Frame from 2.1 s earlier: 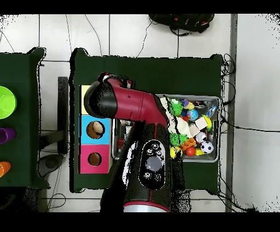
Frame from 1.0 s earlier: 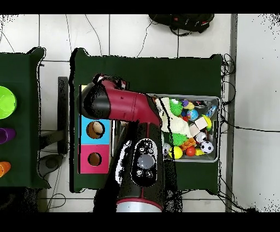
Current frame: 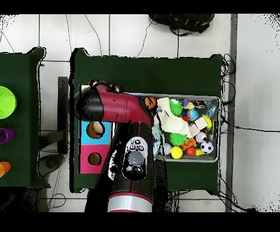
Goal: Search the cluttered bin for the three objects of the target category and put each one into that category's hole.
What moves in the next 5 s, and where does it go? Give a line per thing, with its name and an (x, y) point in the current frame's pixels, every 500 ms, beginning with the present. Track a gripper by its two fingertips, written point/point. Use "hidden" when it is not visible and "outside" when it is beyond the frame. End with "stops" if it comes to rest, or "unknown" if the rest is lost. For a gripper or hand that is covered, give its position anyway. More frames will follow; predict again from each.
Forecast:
gripper: (112, 83)/(112, 83) (112, 88)/(112, 88) (112, 91)/(112, 91) (110, 92)/(110, 92) (107, 92)/(107, 92) (102, 93)/(102, 93) (103, 93)/(103, 93) (101, 95)/(101, 95) (99, 94)/(99, 94) (99, 94)/(99, 94) (103, 92)/(103, 92)

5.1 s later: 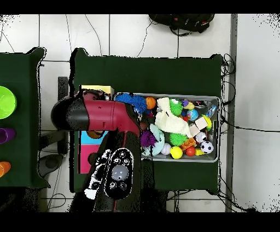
gripper: (103, 91)/(103, 91) (101, 98)/(101, 98) (98, 101)/(98, 101) (100, 101)/(100, 101) (101, 99)/(101, 99) (102, 97)/(102, 97) (99, 106)/(99, 106) (101, 110)/(101, 110) (120, 88)/(120, 88) (161, 63)/(161, 63) (170, 52)/(179, 57)

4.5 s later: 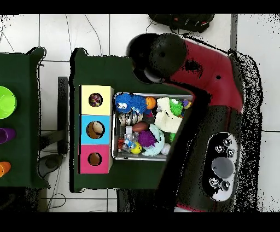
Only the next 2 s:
gripper: (161, 63)/(161, 63) (170, 52)/(179, 57) (161, 51)/(171, 56) (158, 47)/(169, 51) (160, 41)/(172, 46)

